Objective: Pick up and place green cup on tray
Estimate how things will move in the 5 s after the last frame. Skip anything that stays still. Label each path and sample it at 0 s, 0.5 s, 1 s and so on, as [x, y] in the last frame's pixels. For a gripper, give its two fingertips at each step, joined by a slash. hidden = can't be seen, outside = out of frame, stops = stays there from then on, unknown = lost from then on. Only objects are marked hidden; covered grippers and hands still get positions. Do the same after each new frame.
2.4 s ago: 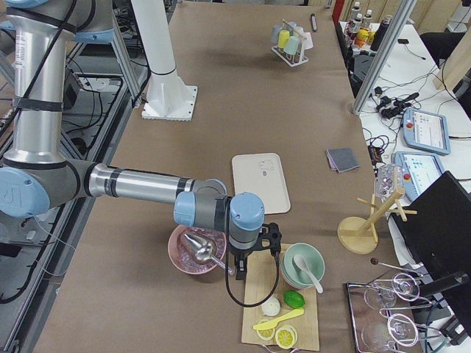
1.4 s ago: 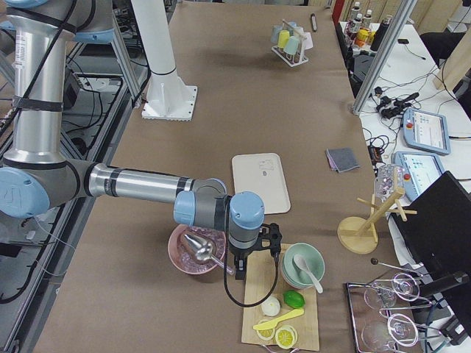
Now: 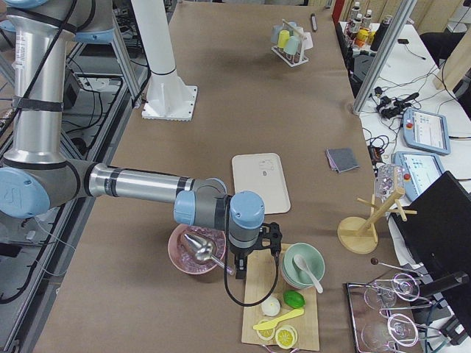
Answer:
cream rectangular tray: [261, 183] [261, 183] [261, 183] [261, 183] [261, 183] [261, 183] [261, 183] [261, 183] [261, 183] [261, 180] [262, 172]
robot's left gripper: outside outside/[273, 6] [288, 6]/[276, 17] [293, 17]/[280, 25] [292, 28]/[279, 31] [293, 36]/[280, 33] [294, 40]/[283, 34] [297, 44]/[286, 38] [298, 47]/[287, 41] [298, 50]/[287, 43] [298, 51]/[287, 45]
robot's right gripper: [239, 245]/[240, 272] [240, 243]/[241, 271] [248, 230]/[251, 256] [253, 224]/[255, 250] [261, 204]/[264, 226] [259, 198]/[263, 218] [262, 202]/[265, 222] [260, 203]/[261, 223] [260, 207]/[261, 224] [259, 211]/[259, 215] [260, 203]/[260, 204]

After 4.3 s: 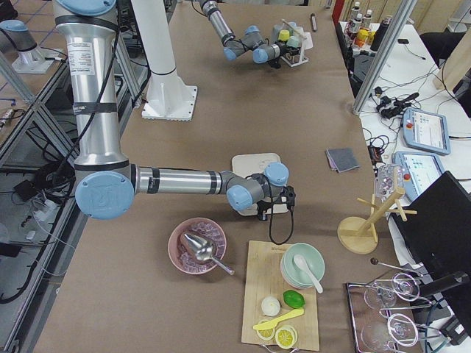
cream rectangular tray: [261, 183] [262, 175] [265, 160] [271, 129] [269, 113] [262, 104] [256, 97] [247, 100] [243, 104] [244, 106] [244, 107]
green cup: [292, 46] [292, 46] [292, 46] [292, 46] [293, 45] [293, 45] [294, 45] [294, 43] [294, 40] [294, 35] [295, 31]
robot's left gripper: [298, 49]/[287, 43] [298, 50]/[287, 44] [297, 52]/[287, 45] [297, 53]/[287, 46] [297, 53]/[287, 47] [297, 51]/[289, 47] [297, 51]/[290, 47] [297, 52]/[291, 46] [297, 48]/[290, 42] [297, 44]/[291, 39] [298, 36]/[292, 30]
robot's right gripper: [259, 210]/[259, 218] [259, 208]/[259, 209] [262, 187]/[262, 188] [269, 149]/[269, 150] [266, 131]/[266, 132] [262, 122]/[262, 123] [250, 117]/[250, 117] [241, 121]/[241, 121] [240, 122]/[240, 123] [241, 127]/[241, 128] [249, 122]/[248, 133]

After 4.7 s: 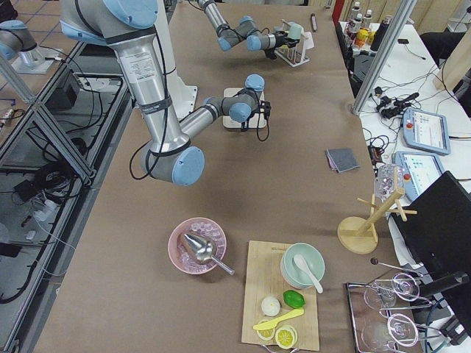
green cup: [294, 33] [295, 29] [295, 25] [293, 24] [286, 38] [278, 52] [267, 68] [255, 86] [251, 91] [250, 92] [249, 94]
robot's left gripper: [297, 41]/[291, 36] [299, 32]/[293, 27] [299, 29]/[292, 25] [297, 33]/[291, 31] [294, 44]/[288, 46] [285, 53]/[277, 59] [269, 75]/[259, 82] [260, 91]/[248, 95] [257, 92]/[245, 95] [256, 94]/[245, 96] [254, 96]/[243, 98]
robot's right gripper: [243, 126]/[243, 131] [256, 118]/[254, 133] [266, 148]/[265, 164] [267, 184]/[266, 203] [260, 206]/[259, 227] [259, 213]/[259, 236] [258, 207]/[258, 230] [256, 207]/[255, 231] stops

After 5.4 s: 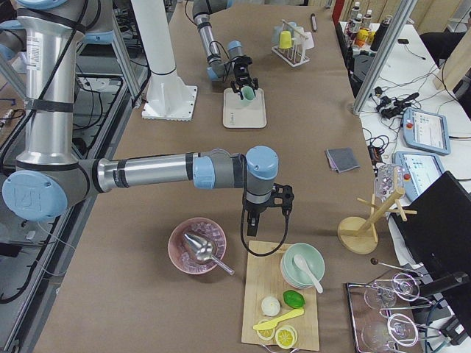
robot's left gripper: [252, 98]/[241, 100] [252, 99]/[241, 102] [252, 100]/[240, 102] [252, 100]/[240, 102] [254, 98]/[238, 101] [253, 95]/[237, 98] [254, 88]/[237, 92] [269, 80]/[254, 86] [293, 59]/[281, 70] [307, 32]/[296, 46] [311, 10]/[301, 24]

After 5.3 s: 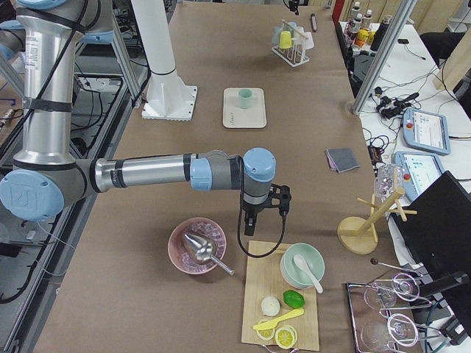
robot's left gripper: [303, 4]/[295, 15] outside/[275, 5] outside outside stops

